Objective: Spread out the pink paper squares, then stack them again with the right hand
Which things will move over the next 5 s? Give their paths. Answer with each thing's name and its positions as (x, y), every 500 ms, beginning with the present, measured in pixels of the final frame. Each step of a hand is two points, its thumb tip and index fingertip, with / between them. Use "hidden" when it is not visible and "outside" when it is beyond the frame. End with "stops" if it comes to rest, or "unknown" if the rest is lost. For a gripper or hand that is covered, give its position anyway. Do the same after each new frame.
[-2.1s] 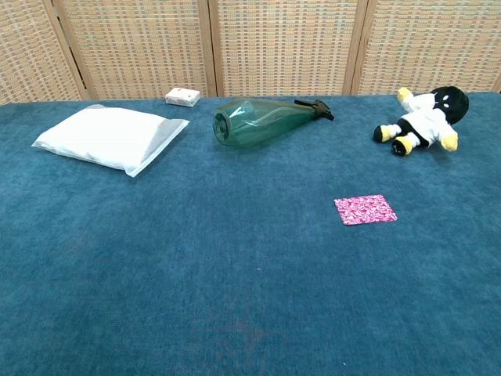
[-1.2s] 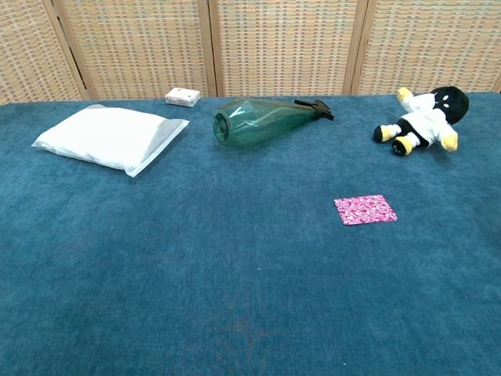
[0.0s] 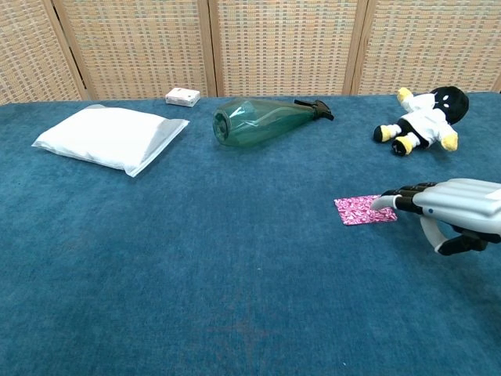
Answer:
pink patterned paper square: (366, 210) (365, 212) (364, 229) (362, 260) stops
pink patterned paper square: (366, 210) (365, 211) (365, 215) (365, 215) (365, 215) (369, 217) (384, 222) (416, 236) (438, 241) stops
right robot hand: (423, 219)/(373, 207) (419, 228)/(370, 218) (425, 247)/(370, 236) (431, 267)/(369, 259) (415, 219)/(358, 209) (405, 223)/(355, 215) (426, 236)/(374, 229) (466, 248)/(407, 239) (477, 236)/(416, 221) (422, 211)/(380, 176) (388, 212)/(358, 172)

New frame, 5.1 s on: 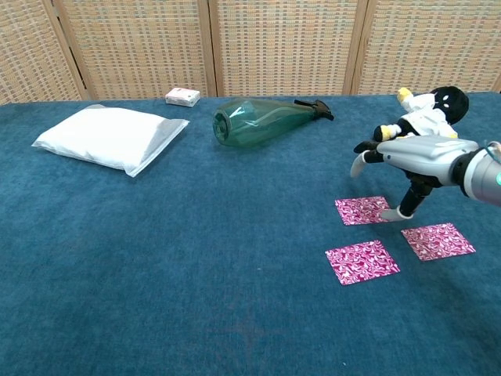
pink patterned paper square: (366, 211) (366, 211) (366, 211) (366, 211) (366, 211) (366, 209) (365, 205) (362, 204) (366, 221) (366, 246) (369, 253)
right robot hand: (380, 215)/(353, 175) (374, 221)/(347, 183) (373, 226)/(346, 190) (371, 227)/(346, 197) (370, 226)/(347, 196) (370, 221)/(350, 195) (370, 216)/(350, 193) (368, 214)/(348, 191) (374, 233)/(349, 206) (374, 260)/(347, 231) (377, 269)/(350, 238)

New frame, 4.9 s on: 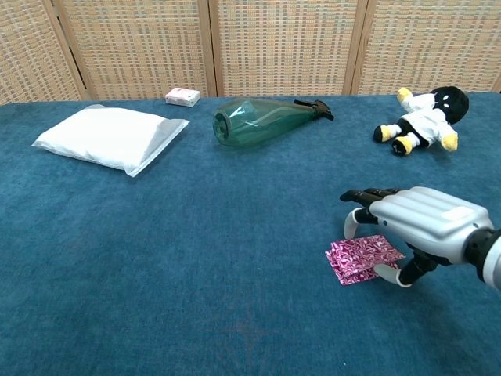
pink patterned paper square: hidden (438, 241) (438, 241) (438, 241) (438, 241) (438, 241) (438, 241) (437, 241) (436, 240) (432, 237) (420, 239)
pink patterned paper square: (367, 253) (374, 257) (375, 262) stops
right robot hand: (375, 268)/(348, 238) (381, 274)/(354, 241) (383, 278)/(355, 240) (390, 268)/(359, 227) (418, 252)/(384, 213) (445, 252)/(408, 216) (447, 260)/(410, 225) (447, 260)/(412, 226) (442, 257)/(411, 225) (438, 252)/(410, 221) (425, 253)/(403, 226)

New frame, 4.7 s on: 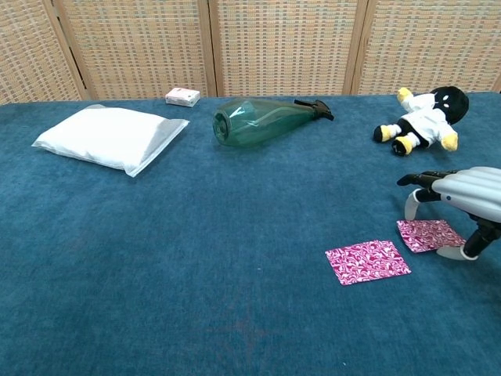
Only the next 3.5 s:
pink patterned paper square: (431, 236) (412, 242) (388, 246) (369, 250) (370, 253) (370, 254) (369, 259) (369, 260)
right robot hand: (438, 251)/(409, 219) (417, 254)/(399, 230) (392, 257)/(381, 237) (371, 261)/(361, 241) (374, 265)/(359, 243) (374, 267)/(352, 239) (377, 275)/(347, 237) (387, 254)/(354, 210)

